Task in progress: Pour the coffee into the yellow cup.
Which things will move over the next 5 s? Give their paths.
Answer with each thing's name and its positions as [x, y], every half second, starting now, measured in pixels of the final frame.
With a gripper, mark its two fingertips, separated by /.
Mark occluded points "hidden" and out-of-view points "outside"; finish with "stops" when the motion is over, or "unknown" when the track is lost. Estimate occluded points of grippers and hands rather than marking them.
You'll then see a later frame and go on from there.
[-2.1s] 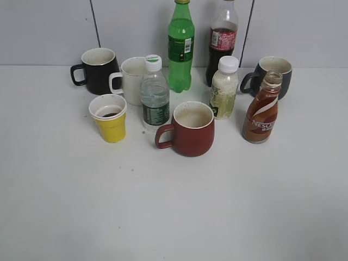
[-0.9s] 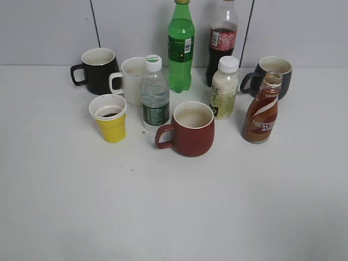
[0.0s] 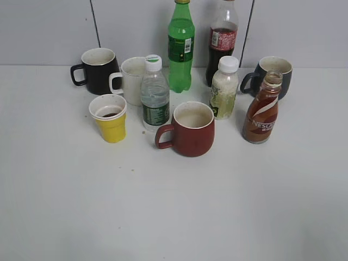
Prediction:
yellow paper cup: [109, 117] [109, 117] [109, 117] [109, 117] [109, 117] [110, 117] [110, 116] [109, 113] [110, 113] [106, 109] [106, 112]
robot's left gripper: outside outside [2, 61]/[16, 62] [54, 102]/[66, 104] [73, 134]/[90, 142] [92, 118]/[113, 131] [102, 119]/[122, 132] [111, 112]/[129, 124] [114, 115]/[128, 123] [111, 112]/[125, 120] [106, 114]/[120, 124]
robot's right gripper: outside outside [330, 60]/outside [270, 97]/[301, 88] [258, 107]/[287, 97] [258, 112]/[286, 103] [254, 121]/[281, 113] [254, 121]/[281, 112] [254, 121]/[281, 112] [253, 126]/[280, 117] [247, 119]/[273, 114]

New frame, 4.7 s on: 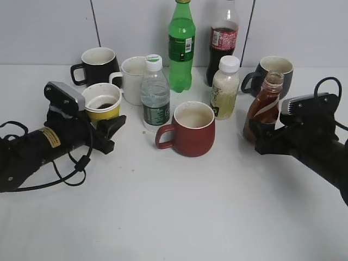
yellow paper cup: [103, 108] [108, 115] [116, 118] [135, 115] [148, 112] [156, 115] [167, 123] [170, 127] stops
brown Nescafe coffee bottle: [263, 110] [264, 109] [263, 103] [253, 86] [224, 72] [210, 78] [206, 81] [202, 79] [200, 77] stops
robot's left gripper: [108, 110]/[123, 119] [112, 118]/[125, 129] [122, 122]/[134, 134] [147, 114]/[158, 127] [157, 115]/[168, 128] [166, 125]/[175, 140] [179, 128]/[188, 145] [178, 134]/[186, 151] stops
robot's right gripper: [252, 124]/[279, 117] [244, 119]/[269, 114] [241, 118]/[262, 113] [240, 97]/[261, 86] [208, 87]/[225, 67] [199, 91]/[210, 66] [202, 91]/[207, 65] [202, 86]/[204, 59] [203, 78]/[203, 51] [203, 75]/[202, 48] [203, 74]/[201, 48]

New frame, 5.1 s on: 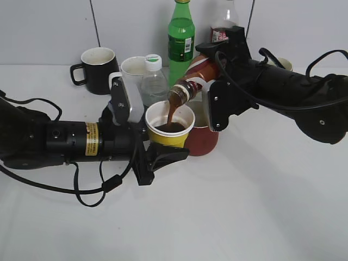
yellow paper cup: [170, 128] [170, 128] [170, 128] [170, 125] [164, 119] [136, 112] [115, 110] [110, 113] [113, 117] [112, 120] [111, 121]
brown Nescafe coffee bottle: [198, 76] [197, 74] [197, 74] [198, 70] [206, 61] [225, 65] [262, 80] [276, 99] [275, 103] stops
robot's left gripper: [178, 134]/[186, 152] [178, 134]/[186, 152] [178, 134]/[186, 152] [180, 131]/[188, 148] [179, 125]/[188, 141] [151, 115]/[161, 128] [123, 112]/[134, 122] [116, 116]/[129, 126] [121, 122]/[132, 132] [118, 124]/[131, 133] [116, 123]/[131, 134]
robot's right gripper: [203, 74]/[201, 48] [203, 70]/[200, 45] [203, 70]/[200, 44] [203, 70]/[202, 44] [200, 66]/[210, 38] [209, 67]/[231, 51] [249, 98]/[274, 92] [257, 115]/[281, 111] stops

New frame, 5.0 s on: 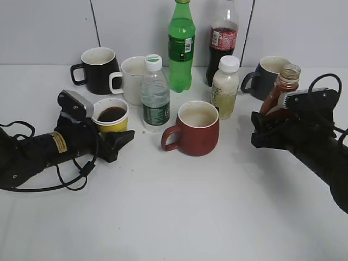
brown Nescafe coffee bottle: [276, 104] [265, 108] [263, 111] stops
robot's left gripper: [116, 123]/[131, 134] [115, 124]/[131, 135] [110, 128]/[128, 139] [99, 129]/[118, 142] [81, 135]/[102, 146] [48, 130]/[76, 136] outside outside stops
robot's right gripper: [256, 116]/[281, 112] [249, 120]/[272, 116] [244, 121]/[271, 116] [249, 129]/[278, 124] [257, 145]/[286, 140] [273, 165]/[304, 160] [326, 160]/outside outside outside stops

